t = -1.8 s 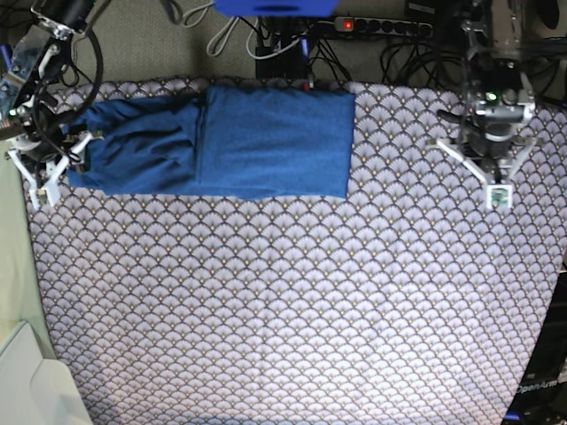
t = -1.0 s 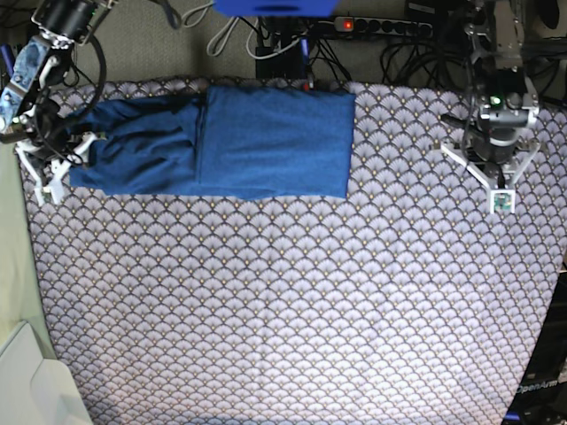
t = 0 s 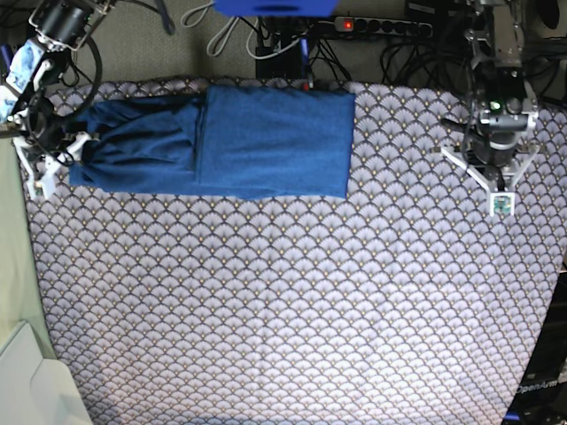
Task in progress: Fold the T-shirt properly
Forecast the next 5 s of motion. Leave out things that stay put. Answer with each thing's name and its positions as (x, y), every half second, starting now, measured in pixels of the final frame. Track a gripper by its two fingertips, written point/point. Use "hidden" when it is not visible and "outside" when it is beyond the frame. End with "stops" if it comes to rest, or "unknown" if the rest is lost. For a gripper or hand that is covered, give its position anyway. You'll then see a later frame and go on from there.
blue T-shirt: (216, 144) (216, 144) (217, 144) (224, 144) (238, 144) (251, 143) (262, 143) (274, 143) (284, 143) stops
robot's left gripper: (478, 181)/(477, 181) (478, 181)/(478, 181) (479, 181)/(478, 181) (491, 180)/(491, 180) (525, 182)/(525, 182) (554, 183)/(554, 183) (553, 182)/(553, 182) (553, 182)/(552, 182) (545, 171)/(545, 171) (544, 162)/(544, 162) (539, 153)/(539, 153)
robot's right gripper: (90, 156)/(72, 156) (91, 156)/(72, 156) (88, 156)/(85, 156) (98, 153)/(95, 153) (145, 171)/(142, 172) (204, 156)/(201, 157) (222, 168)/(219, 169) (288, 159)/(285, 161) (353, 146)/(350, 149) (355, 155)/(353, 158) (355, 157)/(350, 162)

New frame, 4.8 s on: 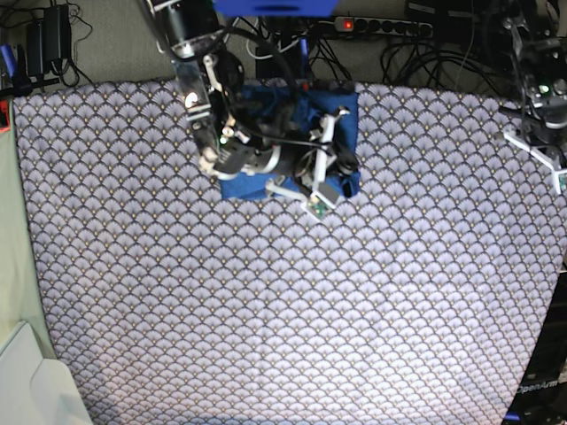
robot's left gripper: (543, 156)/(543, 156) (536, 150)/(536, 150) (532, 147)/(531, 147) (505, 145)/(505, 145) (503, 136)/(503, 136) (550, 140)/(550, 140) (564, 130)/(564, 130) stops
robot's right gripper: (354, 163)/(352, 165) (363, 152)/(344, 171) (361, 166)/(341, 188) (327, 145)/(306, 172) (280, 138)/(257, 160) (289, 140)/(284, 144) (323, 123)/(322, 124) (354, 101)/(353, 103) (331, 151)/(330, 152) (319, 165)/(318, 166) (318, 183)/(317, 184)

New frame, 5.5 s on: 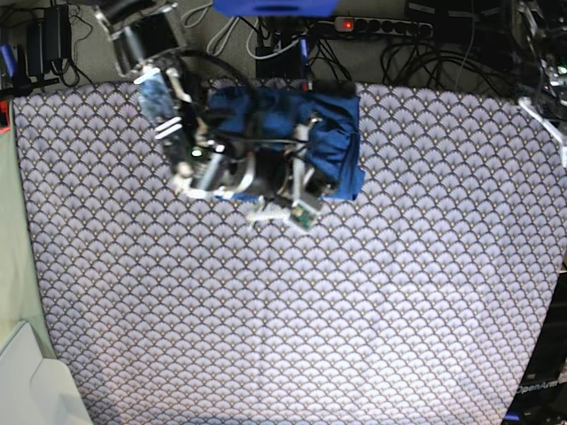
blue T-shirt: (286, 144) (286, 144) (286, 144) (286, 144) (285, 144) (278, 149) (263, 163) (241, 172) (235, 174) (233, 176) (235, 180)
robot's left gripper: (550, 128)/(543, 127) (431, 150)/(401, 135) (367, 170)/(338, 161) (352, 159)/(326, 155) (343, 151)/(322, 148) (336, 163)/(330, 161) (299, 203)/(294, 198) (244, 223)/(242, 216) (228, 220)/(227, 213) (226, 222)/(224, 214) (245, 291)/(224, 250)
robot's right gripper: (325, 189)/(325, 190) (213, 200)/(212, 201) (197, 186)/(196, 187) (193, 184)/(192, 185) (194, 186)/(193, 187) (168, 199)/(167, 200) (110, 205)/(109, 206) (86, 198)/(85, 199) (84, 198)/(82, 199) (84, 198)/(82, 199) (89, 197)/(88, 197)

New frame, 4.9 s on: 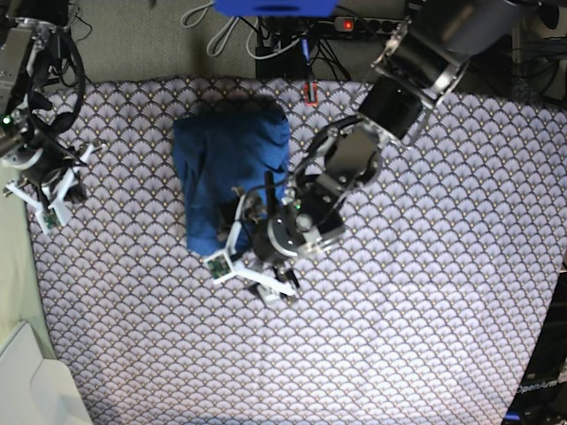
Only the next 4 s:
robot's left gripper: (245, 284)/(225, 240) (374, 291)/(344, 263) (526, 156)/(526, 156) (502, 103)/(502, 103) (507, 101)/(507, 101) (447, 74)/(447, 74) (366, 20)/(366, 20) outside (388, 15)/(387, 15)
robot's right gripper: (88, 196)/(86, 197) (94, 194)/(93, 195) (170, 183)/(169, 183) (251, 154)/(249, 155) (254, 142)/(253, 143) (169, 137)/(168, 138) (131, 54)/(129, 54) outside outside

